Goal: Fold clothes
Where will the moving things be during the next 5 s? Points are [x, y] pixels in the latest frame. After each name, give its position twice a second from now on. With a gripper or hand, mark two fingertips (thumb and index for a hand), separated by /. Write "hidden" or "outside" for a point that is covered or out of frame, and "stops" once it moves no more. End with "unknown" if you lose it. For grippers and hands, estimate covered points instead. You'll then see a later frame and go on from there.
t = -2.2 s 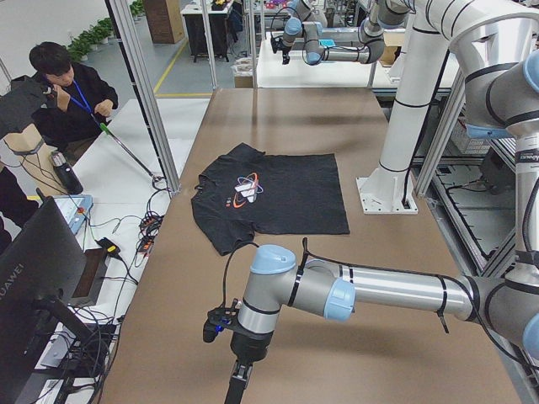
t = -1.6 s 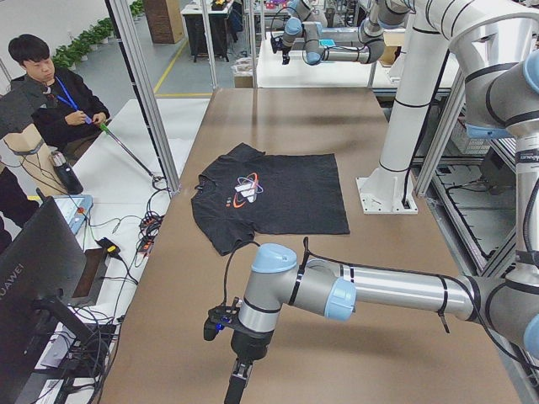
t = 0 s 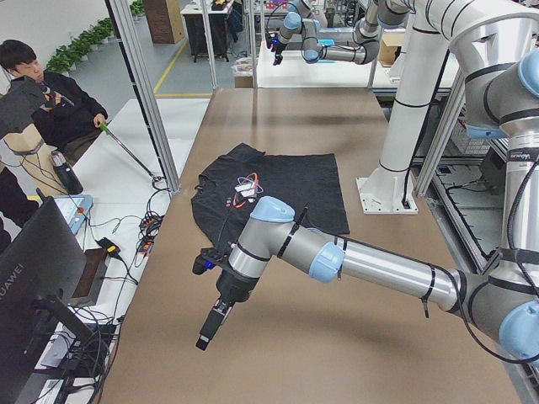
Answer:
left gripper: [200, 349]/[204, 347] [188, 315]/[188, 310] [177, 280]/[173, 274] [181, 266]/[175, 259] [195, 263]/[189, 258] [209, 261]/[204, 258] [214, 259]/[209, 256] [216, 256]/[211, 253] [217, 251]/[213, 248] [225, 229]/[222, 227] [233, 208]/[230, 206]
right gripper: [274, 66]/[279, 64] [263, 79]/[268, 77] [253, 92]/[258, 90] [249, 104]/[254, 101] [249, 114]/[254, 111] [249, 124]/[255, 120] [250, 127]/[256, 123] stops

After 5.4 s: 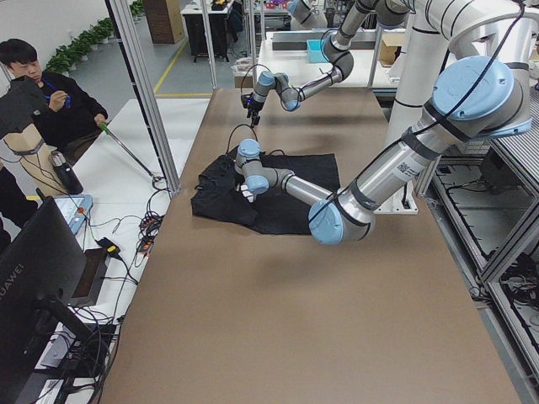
left gripper: [238, 191]/[237, 189] [240, 187]/[239, 185] [241, 186]/[238, 184] [242, 186]/[237, 184] [242, 187]/[237, 184] [242, 188]/[237, 185] [242, 189]/[237, 187] [238, 189]/[234, 186] [235, 191]/[230, 188] [232, 194]/[227, 192] [228, 198]/[223, 195]
right gripper: [251, 129]/[257, 125] [251, 129]/[257, 125] [248, 130]/[253, 128] [244, 136]/[249, 133] [240, 143]/[245, 141] [240, 146]/[244, 144] [241, 147]/[242, 147] [237, 150]/[239, 149] [238, 154]/[240, 153] [241, 160]/[243, 159] [244, 165]/[247, 164]

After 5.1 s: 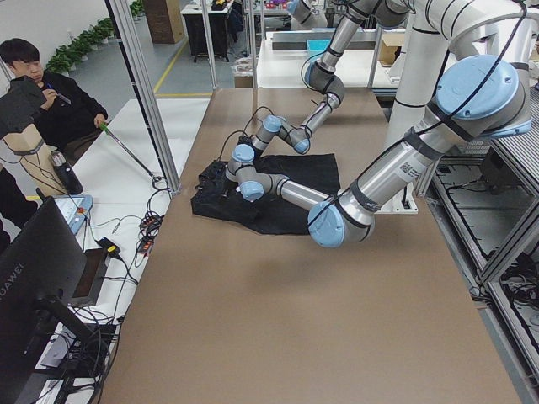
left gripper: [227, 199]/[222, 196] [252, 203]/[246, 201] [276, 208]/[269, 205] [300, 212]/[293, 210] [323, 223]/[317, 221] [346, 235]/[340, 233] [353, 238]/[347, 235] [354, 237]/[349, 233] [352, 235]/[349, 232] stops
right gripper: [245, 167]/[248, 166] [261, 163]/[264, 161] [277, 159]/[280, 157] [293, 154]/[296, 152] [309, 153]/[313, 151] [325, 153]/[330, 150] stops

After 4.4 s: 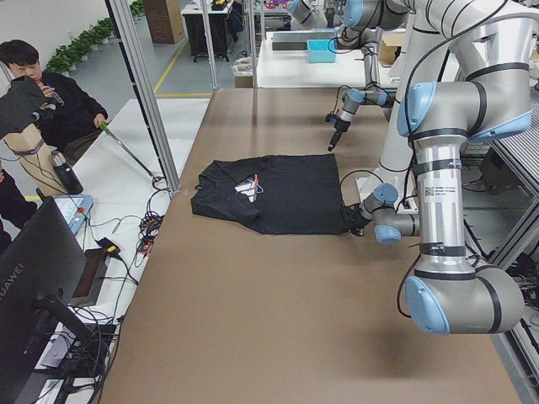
black printed T-shirt: [272, 194] [272, 194] [272, 194] [272, 194] [273, 193] [270, 187] [267, 182] [273, 183] [288, 189] [299, 195] [295, 195]
left gripper: [351, 233]/[349, 231] [351, 233]/[349, 231] [351, 232]/[349, 231] [351, 231]/[349, 230] [350, 226]/[349, 224] [346, 204]/[345, 202] [342, 181]/[340, 180] [341, 172]/[339, 171] [342, 174]/[341, 173] [340, 178]/[338, 177] [316, 190]/[314, 189]
right gripper: [328, 151]/[333, 149] [328, 153]/[333, 151] [329, 155]/[333, 153] [331, 154]/[333, 153] [332, 151]/[334, 150] [329, 142]/[331, 141] [326, 132]/[327, 132] [326, 129]/[328, 129] [329, 130]/[331, 130] [328, 131]/[330, 131] [306, 131]/[308, 131]
hand on the right: [96, 120]/[96, 126] [96, 120]/[96, 126] [96, 120]/[96, 126] [96, 120]/[96, 126] [96, 120]/[96, 126] [96, 120]/[96, 126] [96, 120]/[96, 126] [88, 113]/[87, 119] [73, 102]/[71, 107] [64, 95]/[62, 98] [86, 108]/[85, 113]

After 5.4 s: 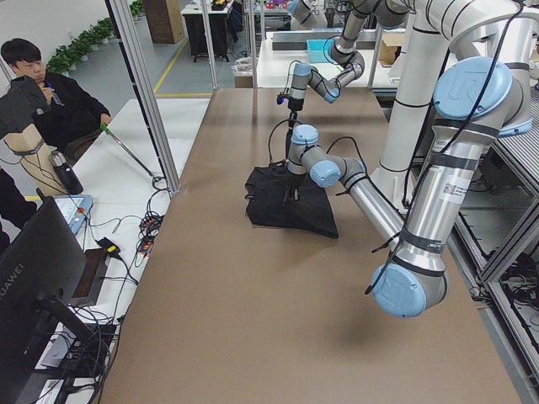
black printed T-shirt: [291, 195] [290, 196] [289, 196] [288, 197] [287, 197] [286, 198] [286, 198] [286, 198] [286, 198] [287, 199] [276, 200]
left gripper: [297, 199]/[296, 199] [281, 214]/[279, 214] [266, 228]/[264, 227] [264, 227]/[262, 226] [275, 234]/[271, 233] [292, 246]/[287, 245] [304, 247]/[298, 246] [313, 244]/[308, 242] [323, 241]/[319, 239] [325, 240]/[322, 238] [289, 240]/[286, 238]
right gripper: [290, 130]/[291, 130] [280, 140]/[282, 140] [271, 148]/[273, 148] [269, 151]/[272, 151] stops

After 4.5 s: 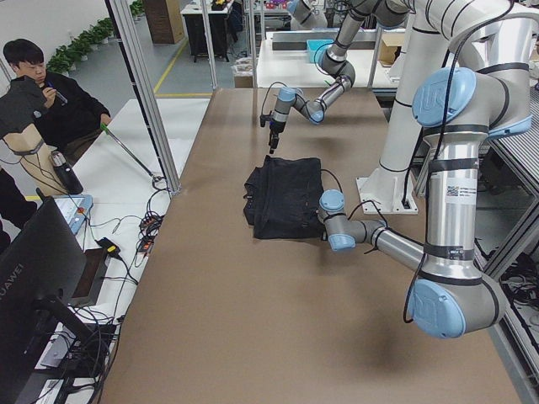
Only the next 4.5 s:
black printed T-shirt: [287, 199] [275, 200] [263, 200] [252, 200] [245, 200] stops
left gripper: [325, 240]/[323, 238] [285, 240]/[283, 238] [249, 234]/[247, 232] [217, 224]/[214, 222] [196, 220]/[193, 218] [190, 225]/[187, 222] [187, 227]/[184, 224] [191, 224]/[187, 220] stops
right gripper: [269, 154]/[274, 152] [269, 154]/[274, 152] [269, 154]/[274, 152] [269, 154]/[274, 152] [269, 157]/[274, 155] [269, 163]/[275, 160] [270, 169]/[276, 165] [273, 173]/[279, 170] [277, 174]/[281, 172] [280, 172]/[283, 170]
hand on the left: [52, 89]/[56, 92] [48, 87]/[46, 86] [45, 87]/[42, 84] [45, 87]/[42, 84] [46, 87]/[44, 85] [49, 88]/[50, 88] stops

